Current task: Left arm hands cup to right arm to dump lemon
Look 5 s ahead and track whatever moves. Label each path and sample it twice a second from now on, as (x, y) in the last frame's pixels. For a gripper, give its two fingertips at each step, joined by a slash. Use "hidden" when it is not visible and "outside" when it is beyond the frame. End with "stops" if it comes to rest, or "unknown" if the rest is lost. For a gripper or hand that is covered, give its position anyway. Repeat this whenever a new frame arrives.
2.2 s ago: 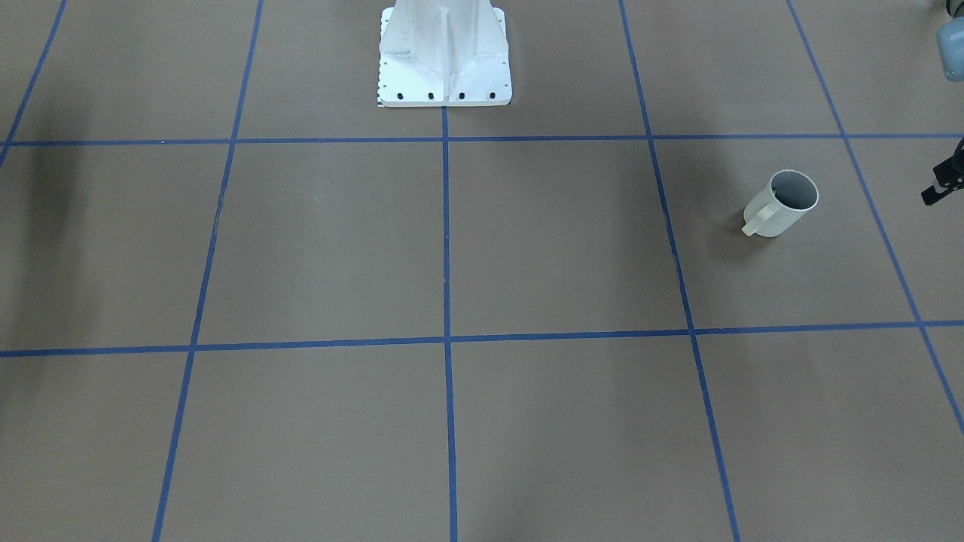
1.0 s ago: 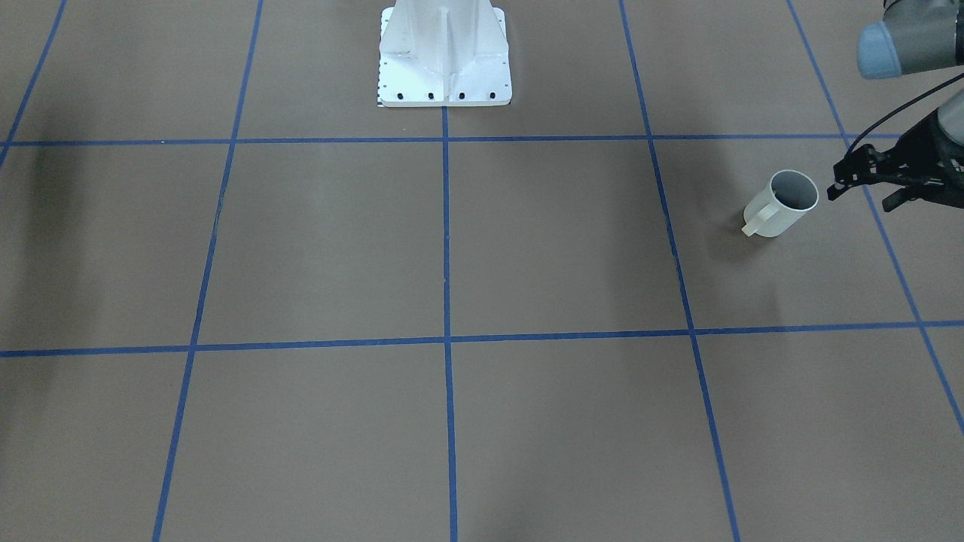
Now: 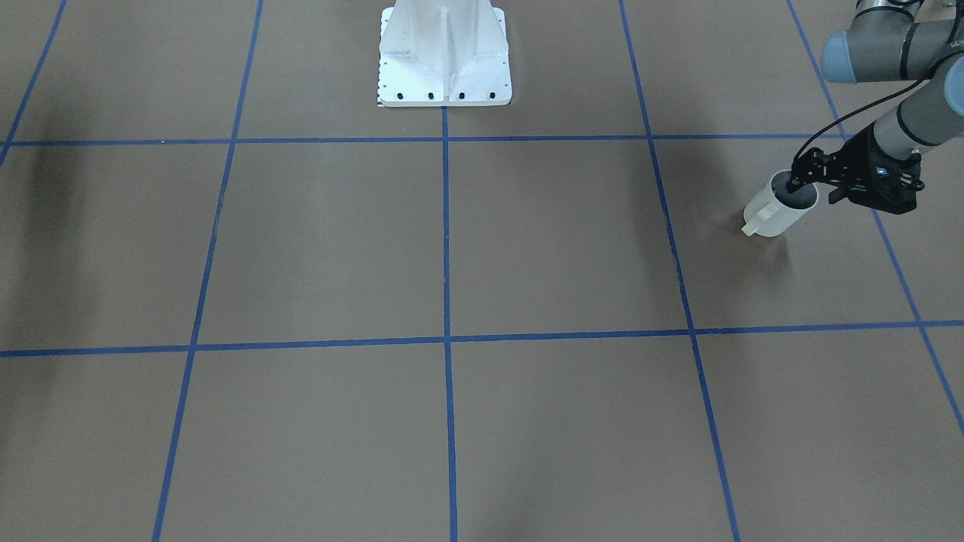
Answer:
white cup with handle: (780, 203) (749, 212) (717, 221) (634, 236) (511, 257) (443, 277) (414, 278) (406, 266) (398, 255) (392, 244) (386, 234)
yellow lemon: hidden hidden hidden hidden (511, 251) (446, 274) (416, 276) (408, 265) (400, 253) (394, 242) (388, 231)
left gripper: outside outside outside outside (72, 298)/(141, 265) (182, 285)/(250, 249) (278, 255)/(342, 223) (312, 235)/(375, 203) (346, 215)/(408, 184) (353, 212)/(414, 183) (349, 217)/(409, 192)
right gripper: (788, 187)/(797, 194) (762, 197)/(771, 205) (737, 207)/(746, 215) (651, 222)/(662, 229) (518, 240)/(530, 245) (448, 258)/(462, 256) (415, 257)/(429, 252) (406, 245)/(420, 241) (397, 234)/(411, 229) (390, 223)/(404, 218) (383, 213)/(397, 207)

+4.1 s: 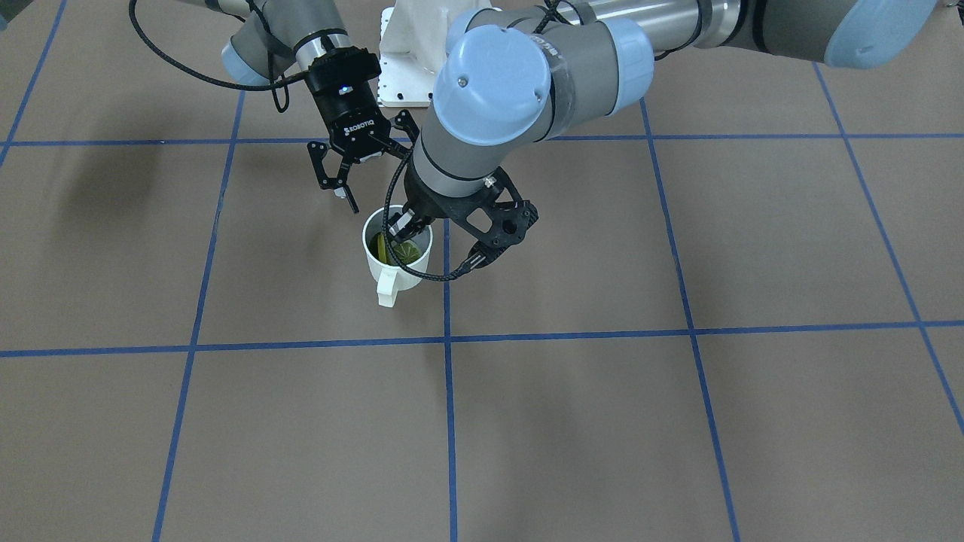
white cup with handle: (396, 251) (390, 241) (384, 231) (379, 221) (375, 214) (371, 207) (367, 207) (362, 210) (357, 212) (222, 239) (92, 265)
yellow lemon: (398, 250) (392, 239) (387, 228) (382, 218) (378, 211) (374, 204) (369, 205) (363, 208) (357, 212) (221, 238) (90, 263)
left gripper: (356, 209)/(417, 178) (352, 214)/(412, 186) (348, 218)/(407, 194) (344, 221)/(404, 201) (343, 222)/(404, 202) (341, 223)/(404, 204) (337, 226)/(400, 208) (333, 229)/(394, 211) (328, 233)/(389, 215) (183, 251)/(263, 243) (44, 268)/(142, 269)
right gripper: (395, 230)/(408, 226) (388, 220)/(402, 215) (382, 210)/(395, 204) (376, 200)/(389, 194) (372, 192)/(386, 187) (368, 184)/(382, 179) (370, 190)/(384, 191) (374, 200)/(389, 209) (378, 211)/(393, 227) (417, 238)/(431, 254) (455, 265)/(469, 280)

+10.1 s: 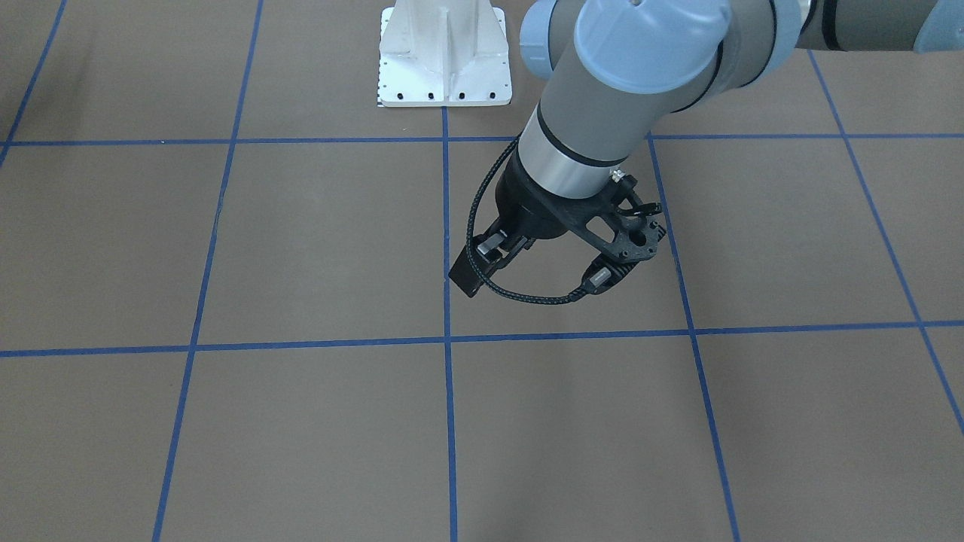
white cup with handle: hidden hidden hidden hidden hidden hidden (65, 404) (176, 358) (288, 312) (361, 278) (376, 264)
left gripper: outside outside outside outside outside outside (56, 396)/(93, 409) (157, 355)/(207, 363) (259, 315)/(321, 316) (327, 284)/(395, 281) (344, 270)/(409, 267)
right gripper: (450, 277)/(468, 297) (449, 278)/(468, 298) (448, 278)/(467, 299) (447, 279)/(467, 300) (453, 285)/(472, 306) (447, 285)/(467, 307) (438, 285)/(457, 306) (413, 282)/(431, 301) (388, 278)/(405, 295) (371, 266)/(385, 280) (366, 248)/(377, 258)

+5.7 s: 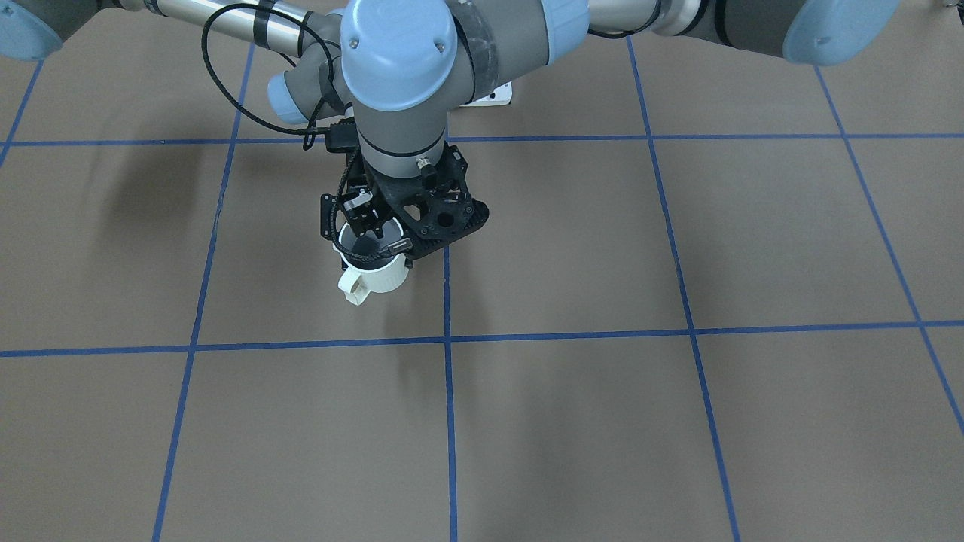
white cup with handle: (372, 257) (373, 254) (375, 251) (375, 249) (375, 248) (375, 247) (374, 247) (372, 245) (367, 241) (403, 228) (496, 207)
left gripper: (340, 265)/(408, 263) (341, 261)/(410, 259) (342, 257)/(412, 254) (342, 255)/(413, 252) (342, 254)/(413, 252) (341, 253)/(413, 252) (340, 253)/(413, 252) (337, 254)/(412, 254) (333, 258)/(408, 258) (323, 270)/(398, 268) (302, 291)/(374, 284)
right gripper: (366, 241)/(378, 247) (367, 238)/(379, 243) (367, 235)/(379, 239) (367, 234)/(380, 236) (367, 233)/(380, 235) (367, 232)/(379, 233) (367, 231)/(379, 231) (366, 226)/(378, 225) (365, 215)/(376, 210) (410, 199)/(421, 194) (517, 178)/(529, 177)

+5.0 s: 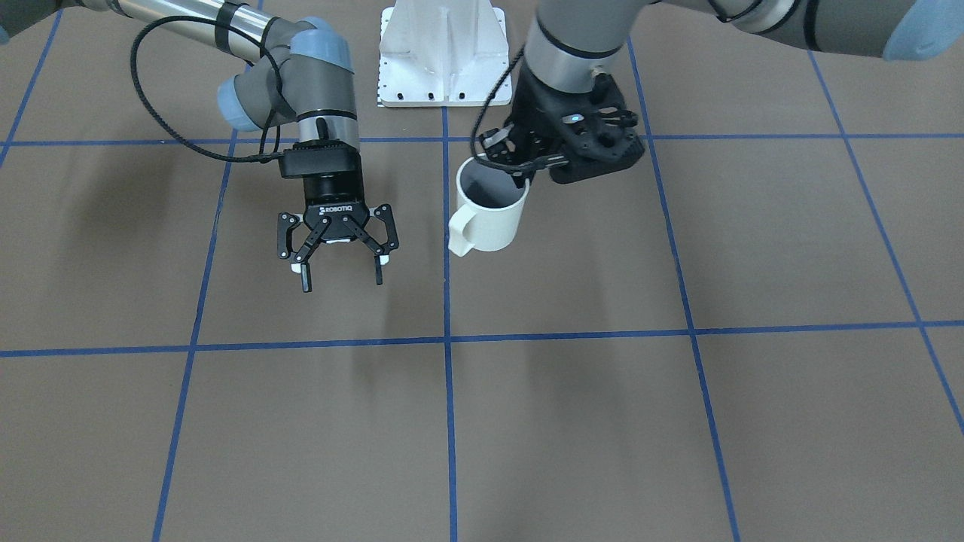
white cup with handle: (488, 206) (649, 219) (702, 222) (744, 225) (785, 228) (792, 232) stops
left gripper: (307, 291)/(380, 283) (193, 308)/(272, 295) outside outside outside outside outside outside outside outside outside
right gripper: (509, 178)/(521, 176) (674, 194)/(686, 198) (728, 202)/(739, 207) (769, 209)/(778, 215) (810, 216)/(818, 223) (813, 218)/(820, 226) (863, 214)/(869, 223) outside outside outside outside

